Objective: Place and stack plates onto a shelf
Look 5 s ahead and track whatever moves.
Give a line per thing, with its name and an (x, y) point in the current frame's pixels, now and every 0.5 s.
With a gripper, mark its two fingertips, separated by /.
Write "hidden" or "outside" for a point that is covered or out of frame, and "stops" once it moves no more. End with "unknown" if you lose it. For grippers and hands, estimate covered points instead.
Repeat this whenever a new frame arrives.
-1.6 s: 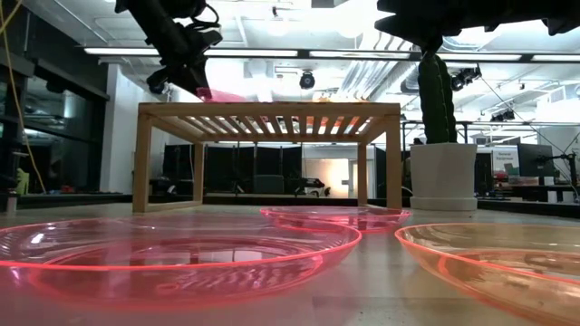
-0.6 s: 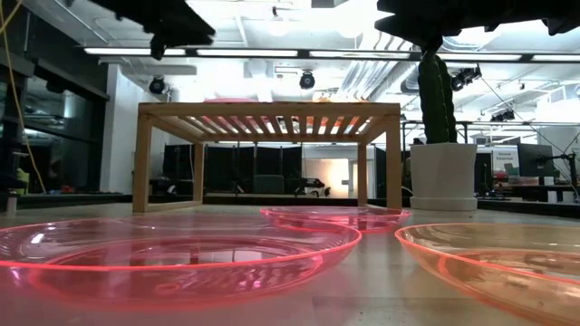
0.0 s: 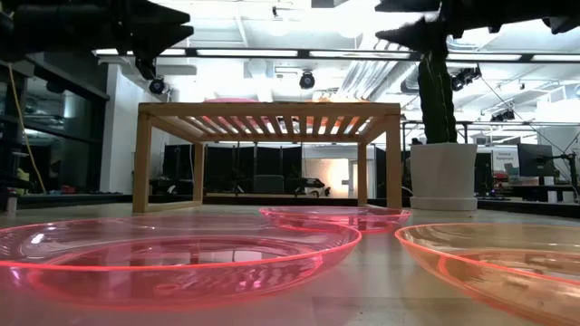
pink translucent plate: (334, 218) (334, 218) (334, 218) (329, 218) (321, 208) (281, 138) (220, 34) (239, 68) (249, 90) (246, 95) (242, 98)
pink translucent plate: (166, 256) (166, 256) (166, 256) (166, 256) (152, 263) (140, 269) (136, 270) stops
robot's right gripper: (374, 14)/(375, 38) (437, 157)/(454, 175) (392, 207)/(410, 225) (372, 208)/(389, 226) (371, 207)/(371, 207) (330, 130)/(330, 130) (266, 41)/(266, 41) (290, 43)/(290, 43) (271, 87)/(271, 87) (271, 88)/(271, 88) (262, 76)/(271, 88)

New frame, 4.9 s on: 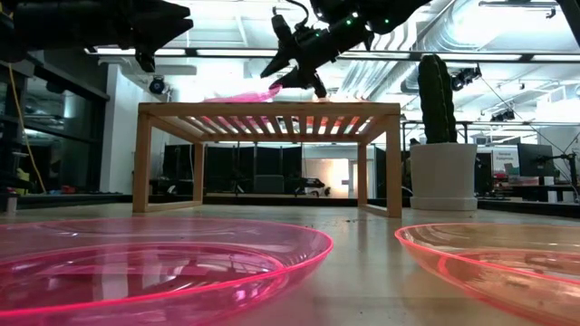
robot's left gripper: (193, 22)/(190, 12) (193, 22)/(191, 13) (193, 23)/(191, 14) (193, 24)/(191, 15) (193, 24)/(191, 15) (193, 24)/(191, 15) (194, 27)/(192, 18) (194, 27)/(192, 19) (194, 33)/(192, 24) (195, 36)/(193, 27) (169, 59)/(159, 46)
robot's right gripper: (263, 77)/(270, 86) (264, 75)/(277, 90) (289, 86)/(295, 91) (288, 107)/(289, 107) (285, 105)/(285, 105) (284, 104)/(284, 104) (286, 111)/(286, 111) (288, 111)/(288, 111) (322, 78)/(322, 78) (351, 48)/(351, 48) (351, 45)/(351, 45)

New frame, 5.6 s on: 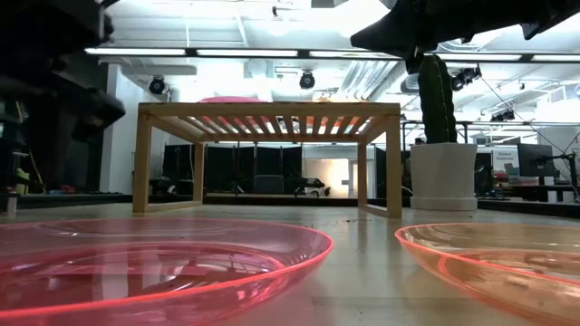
orange translucent plate: hidden hidden hidden hidden (85, 22) (260, 25) (327, 76) (332, 92) (332, 97) (333, 103) (333, 103)
robot's left gripper: (50, 174)/outside outside outside outside (161, 10)/(161, 10) outside (308, 75)/(308, 75) (305, 83)/(305, 83) (302, 89)/(306, 86) (284, 71)/(290, 62) (251, 43)/(247, 29)
robot's right gripper: (351, 42)/(351, 42) (352, 48)/(352, 48) (352, 50)/(352, 50) (352, 50)/(352, 50) (352, 51)/(352, 51) (352, 51)/(352, 51) (353, 55)/(353, 55) (355, 61)/(355, 61) stops

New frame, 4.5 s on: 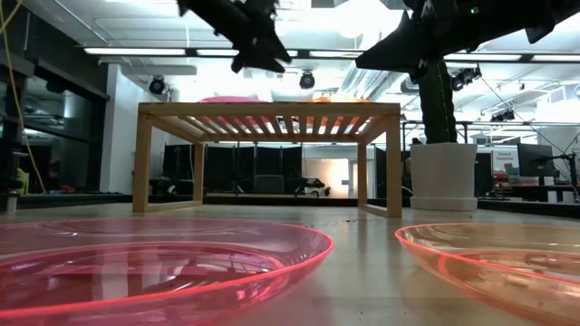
pink translucent plate: (136, 270) (136, 270) (136, 270) (136, 269) (135, 269) (140, 260) (163, 220) (199, 252) (207, 47) (228, 59) (244, 71)
orange translucent plate: (530, 266) (530, 266) (530, 266) (530, 266) (530, 266) (530, 266) (530, 266) (537, 267) stops
robot's left gripper: (284, 71)/(290, 62) (251, 43)/(247, 29) (240, 30)/(235, 14) outside outside outside outside outside outside outside outside
robot's right gripper: (356, 64)/(356, 65) (356, 65)/(356, 65) (350, 61)/(350, 62) (306, 103)/(309, 127) (267, 176)/(278, 210) (265, 215)/(280, 243) (270, 239)/(271, 239) (272, 171)/(272, 171) (260, 53)/(260, 53) (267, 46)/(267, 46) (275, 74)/(275, 74)

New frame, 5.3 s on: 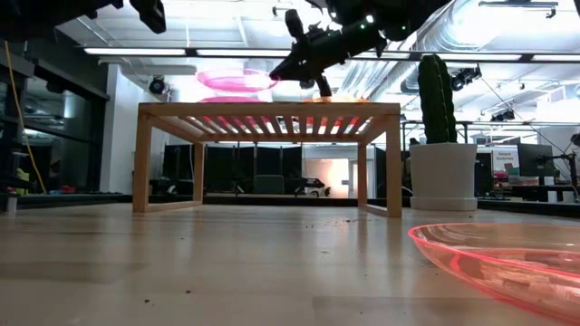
pink translucent plate: (237, 81) (236, 91) (235, 100) stops
orange translucent plate: (542, 268) (542, 268) (542, 268) (542, 268) (542, 268) (538, 251) (517, 169) (497, 86) (464, 26) (380, 59) (331, 82)
robot's right gripper: (271, 75)/(271, 75) (272, 77)/(272, 77) (269, 74)/(275, 83) (308, 48)/(316, 64) (438, 72)/(436, 102) (529, 166)/(531, 201) outside/(578, 264) outside (411, 20)/(411, 20) (332, 38)/(332, 38) (352, 74)/(352, 74)

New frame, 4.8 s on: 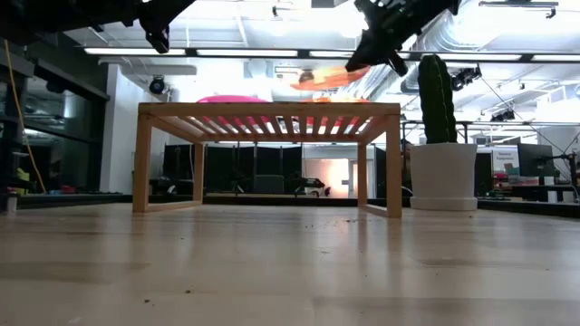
orange translucent plate: (330, 79) (332, 87) (334, 95) (335, 101) stops
pink translucent plate: hidden hidden hidden hidden hidden hidden hidden hidden hidden (433, 16) (274, 36)
robot's right gripper: (347, 69)/(347, 69) (360, 86)/(360, 86) (347, 99)/(353, 105) (369, 77)/(380, 88) (452, 43)/(450, 64) outside outside outside outside (393, 39)/(393, 39) (304, 37)/(304, 37)

